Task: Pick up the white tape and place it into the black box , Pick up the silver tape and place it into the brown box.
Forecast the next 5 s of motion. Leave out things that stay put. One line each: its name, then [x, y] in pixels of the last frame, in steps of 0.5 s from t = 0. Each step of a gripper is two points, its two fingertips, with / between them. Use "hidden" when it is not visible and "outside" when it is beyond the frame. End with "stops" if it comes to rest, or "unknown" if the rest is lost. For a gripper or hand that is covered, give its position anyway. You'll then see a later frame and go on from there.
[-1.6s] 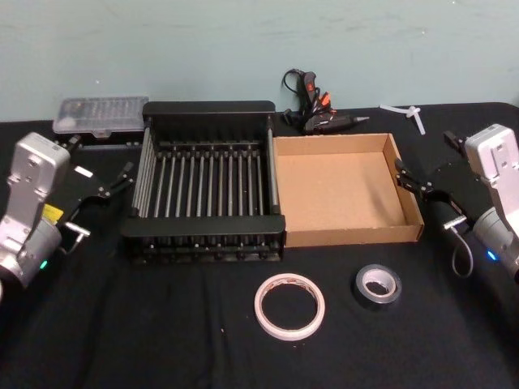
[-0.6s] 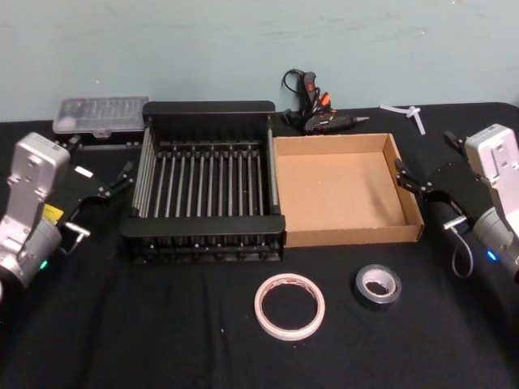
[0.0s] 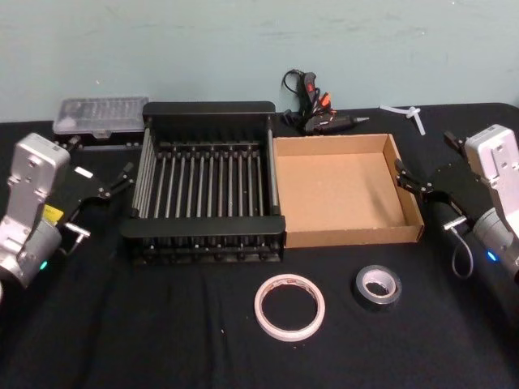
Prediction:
silver tape roll: [377, 287] [377, 287] [377, 287] [377, 287] [377, 287] [377, 287] [377, 287] [377, 287] [382, 282] [384, 277] [380, 266]
robot's right gripper: [399, 156]/[445, 132] [402, 159]/[448, 136] [399, 176]/[446, 152] [393, 215]/[438, 192] [388, 255]/[431, 230] [379, 266]/[420, 241] [374, 270]/[414, 245] [373, 271]/[413, 245] [379, 266]/[405, 249] [391, 260]/[398, 256] [389, 255]/[395, 251]

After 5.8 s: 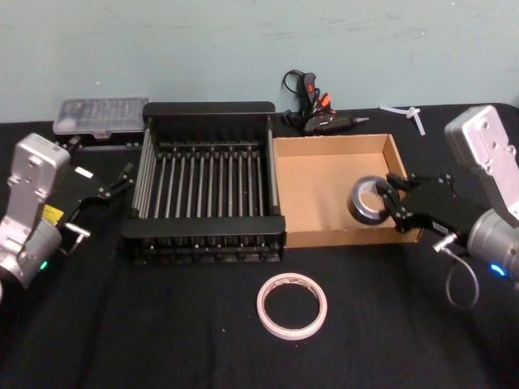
silver tape roll: [371, 200] [357, 165] [346, 158] [345, 168] [347, 172] stops
robot's right gripper: [381, 182]/[388, 177] [368, 138]/[376, 134] [351, 138]/[357, 134] [349, 142]/[357, 138] [340, 146]/[364, 131] [333, 152]/[373, 126] [333, 151]/[373, 126] [341, 160]/[383, 134] [338, 204]/[379, 175] [319, 271]/[356, 238] [304, 294]/[339, 259]

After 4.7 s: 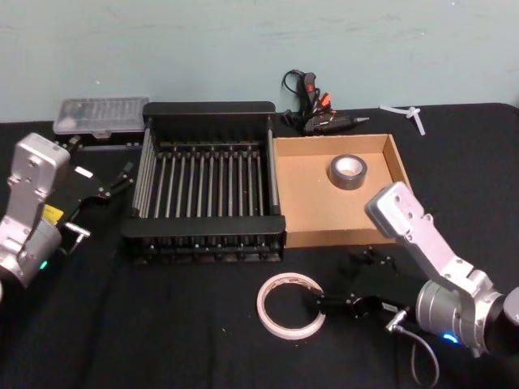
robot's right gripper: [314, 284]/[350, 250] [299, 299]/[334, 264] [294, 315]/[328, 279] [293, 309]/[328, 274] [290, 299]/[324, 266] [282, 291]/[316, 258] [278, 287]/[312, 254] [277, 289]/[311, 256] [278, 289]/[312, 256] [278, 290]/[311, 257] [281, 286]/[307, 260]

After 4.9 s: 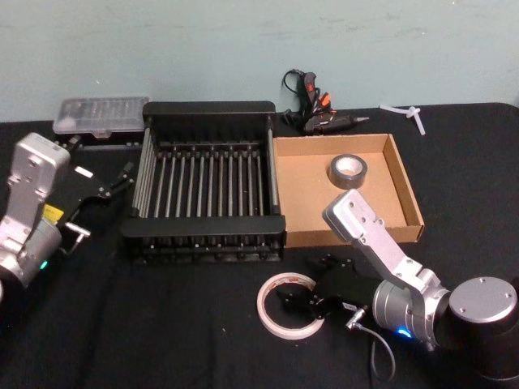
white tape roll: [292, 306] [292, 306] [285, 306] [281, 293] [278, 281] [271, 244] [257, 177] [229, 152] [219, 164] [219, 174] [218, 184]
robot's right gripper: [280, 287]/[309, 259] [289, 279]/[301, 267] [295, 275]/[299, 272] [294, 269]/[298, 265] [290, 256]/[294, 252] [284, 209]/[288, 205] [271, 143]/[275, 139] [244, 120]/[248, 116] [233, 134]/[237, 131] [234, 135]/[238, 132] [225, 140]/[243, 125]

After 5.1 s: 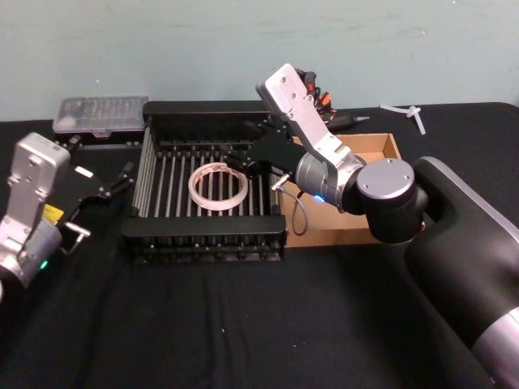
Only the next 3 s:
robot's right gripper: [222, 142]/[245, 123] [216, 148]/[252, 118] [224, 140]/[261, 110] [290, 118]/[331, 93] [341, 131]/[384, 111] [347, 150]/[389, 131] [347, 150]/[389, 131]

